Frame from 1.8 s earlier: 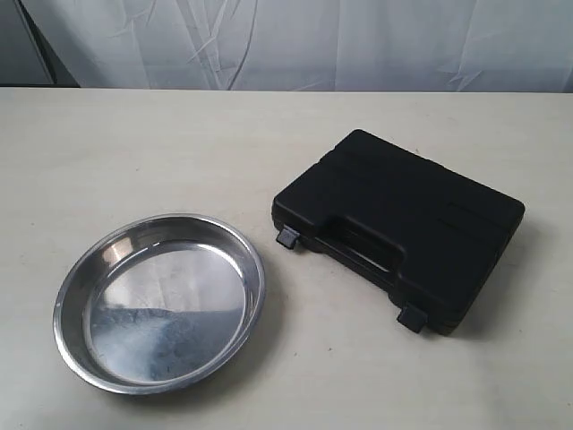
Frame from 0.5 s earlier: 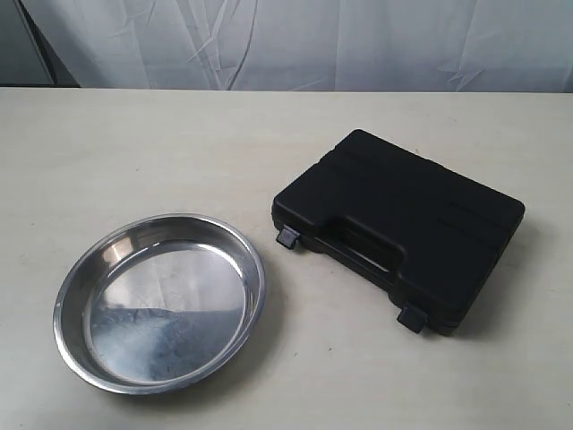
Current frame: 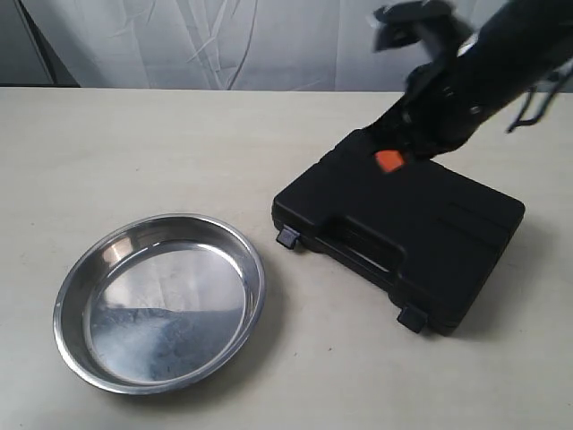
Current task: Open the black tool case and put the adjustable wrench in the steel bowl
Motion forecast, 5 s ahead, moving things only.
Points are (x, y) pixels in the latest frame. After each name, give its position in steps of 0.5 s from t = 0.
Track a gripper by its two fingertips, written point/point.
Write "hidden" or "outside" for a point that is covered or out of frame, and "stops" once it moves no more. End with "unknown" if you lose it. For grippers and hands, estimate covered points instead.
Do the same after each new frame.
black tool case: (398, 228) (398, 228) (398, 228) (400, 226) (401, 224) (407, 216) (409, 216) (413, 225) (428, 224) (439, 230) (437, 240)
robot's right gripper: (380, 160)/(380, 160) (345, 264)/(369, 247) (340, 263)/(367, 245) (339, 261)/(366, 243) (344, 259)/(371, 241) (357, 258)/(382, 237) (364, 255)/(376, 245) (359, 235)/(370, 227) (436, 111)/(446, 102) (505, 58)/(505, 58) (347, 186)/(347, 186)

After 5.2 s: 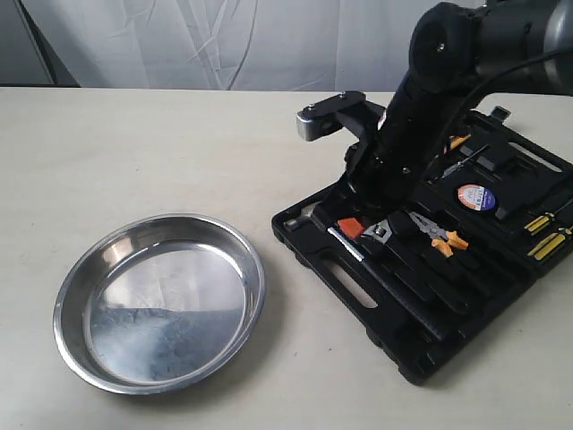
adjustable wrench with black handle: (413, 261) (413, 261) (413, 261) (413, 261) (413, 261) (412, 255) (403, 233) (338, 221) (226, 242) (182, 281) (177, 293)
robot's right gripper: (344, 230)/(344, 230) (450, 157)/(450, 157) (342, 232)/(367, 217) (384, 250)/(411, 230) (385, 268)/(411, 248) (390, 262)/(405, 252) (388, 234)/(402, 223) (321, 216)/(336, 206) (142, 275)/(158, 260) (154, 292)/(174, 272) (148, 240)/(149, 239)

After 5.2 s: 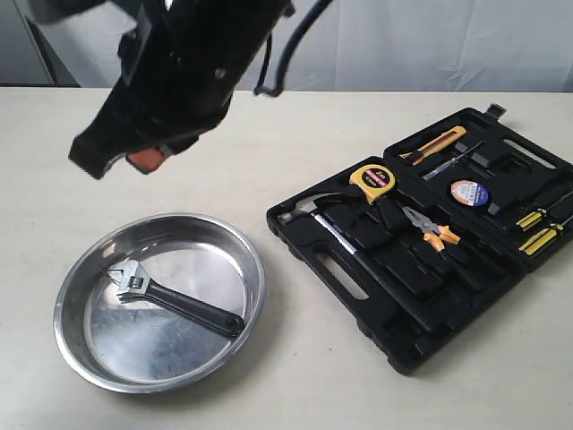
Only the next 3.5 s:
robot's right gripper: (130, 169)/(131, 169) (285, 154)/(285, 153) (464, 136)/(464, 136) outside outside stops

